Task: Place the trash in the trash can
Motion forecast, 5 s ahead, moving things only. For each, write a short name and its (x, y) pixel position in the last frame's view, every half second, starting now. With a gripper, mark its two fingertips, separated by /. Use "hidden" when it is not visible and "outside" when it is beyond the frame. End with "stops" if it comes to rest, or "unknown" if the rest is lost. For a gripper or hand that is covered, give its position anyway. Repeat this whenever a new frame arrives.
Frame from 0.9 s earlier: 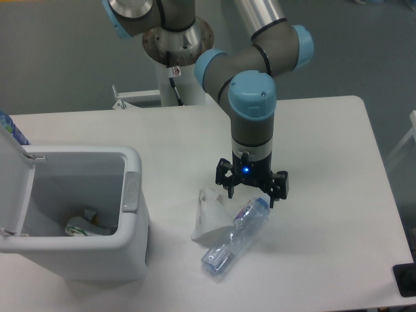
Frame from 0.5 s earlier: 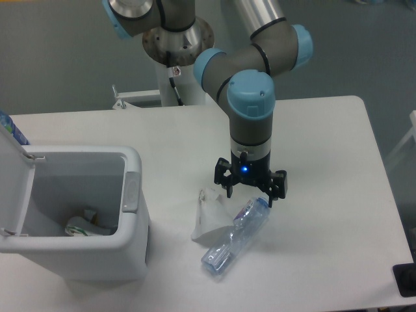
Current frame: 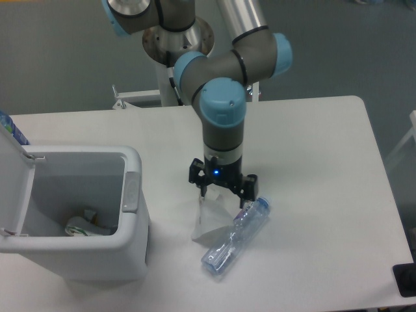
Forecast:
crumpled white paper: (212, 216) (202, 222) (201, 228) (206, 220) (159, 215) (112, 211) (91, 212) (91, 216) (91, 220) stops
black two-finger gripper: (203, 197)/(242, 208) (195, 203)/(210, 209) (199, 205)/(203, 207) (209, 198)/(214, 200) (150, 180)/(162, 186) (91, 162)/(110, 172) (103, 174)/(131, 187) (172, 209)/(211, 223) (233, 241)/(280, 256) (221, 254)/(263, 271) (204, 257)/(240, 275)

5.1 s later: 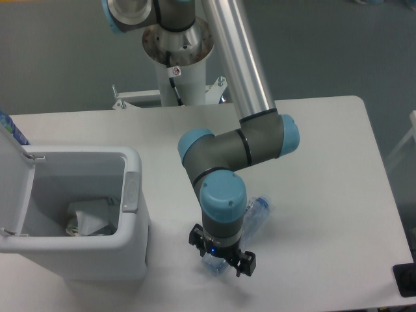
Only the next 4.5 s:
clear plastic bottle: (236, 237) (237, 237) (244, 235) (252, 237) (211, 212) (96, 193) (63, 210) (107, 224) (112, 221) (112, 221)
black two-finger gripper: (202, 257)/(238, 276) (206, 263)/(227, 274) (215, 264)/(235, 275) (225, 265)/(251, 277) (180, 234)/(218, 253) (56, 195)/(93, 225) (8, 192)/(50, 233) (65, 198)/(120, 242) (189, 217)/(245, 245) (262, 225)/(313, 239)

